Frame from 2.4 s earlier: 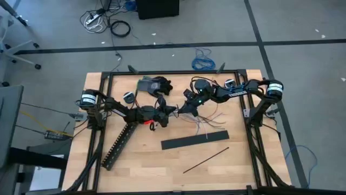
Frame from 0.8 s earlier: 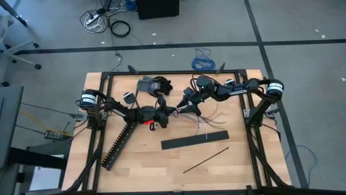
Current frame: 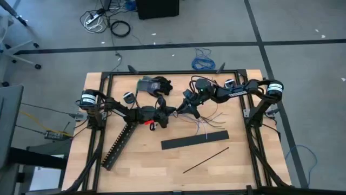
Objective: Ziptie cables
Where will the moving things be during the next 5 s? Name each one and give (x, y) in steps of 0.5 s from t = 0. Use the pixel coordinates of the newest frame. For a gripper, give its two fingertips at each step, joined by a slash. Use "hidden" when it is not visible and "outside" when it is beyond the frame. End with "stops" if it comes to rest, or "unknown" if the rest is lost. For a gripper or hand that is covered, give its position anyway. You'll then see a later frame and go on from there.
left gripper: (177, 108)/(177, 109) (177, 109)/(177, 110) (177, 109)/(177, 111) (176, 110)/(176, 112) (175, 110)/(175, 112) (173, 108)/(173, 110) (167, 108)/(170, 112) (162, 109)/(166, 115) (158, 111)/(163, 118) (154, 113)/(159, 121) (154, 111)/(159, 120)
right gripper: (176, 111)/(178, 113) (177, 111)/(177, 112) (176, 108)/(177, 109) (175, 103)/(176, 104) (175, 101)/(175, 102) (176, 103)/(176, 105) (176, 104)/(177, 106) stops

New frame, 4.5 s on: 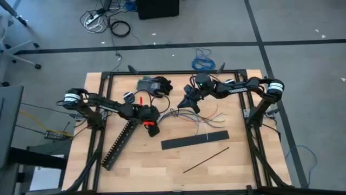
black zip tie: (178, 113) (178, 113) (178, 113) (178, 113) (178, 113) (180, 113) (184, 113) (187, 114) (191, 116) (194, 117) (196, 117)
left gripper: (154, 113)/(159, 121) (154, 111)/(159, 120) (154, 113)/(159, 122) (155, 116)/(158, 122) (156, 117)/(158, 120) (155, 117)/(156, 119) (153, 117)/(154, 119) (152, 118)/(153, 120) stops
right gripper: (177, 106)/(178, 108) (177, 106)/(178, 108) (177, 106)/(178, 108) (177, 106)/(178, 108) (178, 107)/(179, 108) (180, 105)/(181, 107) (183, 106)/(184, 108) (187, 108)/(188, 110) (193, 110)/(193, 111) (196, 110)/(197, 111) (199, 109)/(199, 111)

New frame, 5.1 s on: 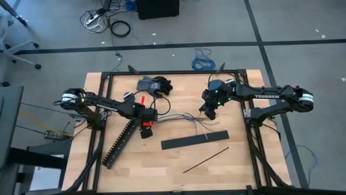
black zip tie: (196, 117) (193, 118) (188, 118) stops
left gripper: (151, 120)/(152, 122) (152, 123)/(152, 126) (152, 123)/(152, 127) (151, 120)/(152, 128) (152, 115)/(153, 124) (154, 110)/(154, 120) (155, 111)/(155, 118) (156, 113)/(156, 116) (158, 114)/(158, 115) stops
right gripper: (199, 109)/(200, 111) (198, 112)/(198, 115) (197, 110)/(198, 117) (196, 112)/(197, 120) (202, 120)/(202, 129) (208, 129)/(207, 138) (211, 141)/(214, 150) (213, 147)/(217, 156) (214, 148)/(219, 157) (215, 150)/(219, 156) (216, 152)/(218, 154)

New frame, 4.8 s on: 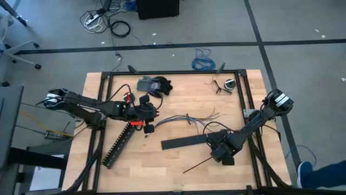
black zip tie: (206, 160) hidden hidden hidden hidden (172, 139) (172, 145) (173, 147) (171, 145) (174, 136) (174, 141)
left gripper: (159, 114)/(159, 115) (159, 113)/(159, 115) (162, 128)/(162, 129) (164, 124)/(163, 125) (165, 120)/(164, 121) (166, 120)/(165, 121) (173, 120)/(173, 122) (177, 121)/(177, 123) stops
right gripper: (216, 151)/(218, 155) (217, 152)/(218, 154) (211, 142)/(212, 144) (200, 134)/(201, 136) (189, 126)/(189, 127) (180, 120)/(180, 121) (179, 120)/(179, 121) (178, 120)/(178, 122) (178, 119)/(178, 121) (176, 119)/(176, 121) (176, 116)/(176, 118)

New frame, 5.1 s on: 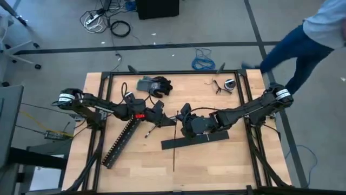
black zip tie: (175, 141) (175, 141) (176, 140) (177, 134) (177, 127) (177, 121) (174, 122) (170, 124) (169, 123) stops
left gripper: (176, 123)/(176, 125) (176, 123)/(176, 125) (177, 122)/(177, 124) (177, 120)/(177, 122) (176, 116)/(176, 118) (176, 112)/(176, 113) (172, 116)/(172, 118) (169, 121)/(169, 122) (168, 119)/(167, 121) (168, 118)/(167, 119) (169, 117)/(168, 118)
right gripper: (176, 116)/(176, 118) (175, 116)/(176, 118) (176, 115)/(176, 118) (176, 111)/(177, 116) (178, 107)/(178, 115) (181, 105)/(179, 116) (180, 111)/(180, 121) (174, 118)/(176, 127) (167, 120)/(170, 128) (166, 118)/(168, 125) (167, 118)/(168, 123)

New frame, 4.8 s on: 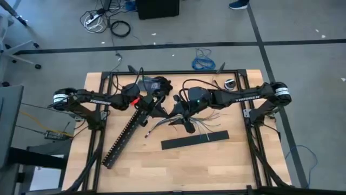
black zip tie: (169, 120) (169, 119) (171, 112) (174, 100) (175, 97) (174, 97) (174, 97) (174, 97) (173, 98) (172, 100) (171, 101)
left gripper: (169, 116)/(168, 118) (169, 117)/(169, 118) (172, 111)/(171, 113) (174, 98)/(174, 100) (174, 93)/(174, 95) (175, 91)/(175, 93) (175, 89)/(175, 90) (176, 87)/(176, 89) (176, 86)/(176, 87) stops
right gripper: (167, 118)/(168, 125) (167, 118)/(169, 121) (171, 112)/(171, 114) (174, 99)/(174, 101) (174, 96)/(174, 97) (173, 95)/(174, 96) (173, 94)/(173, 96) (173, 92)/(173, 94) (174, 91)/(174, 94) stops

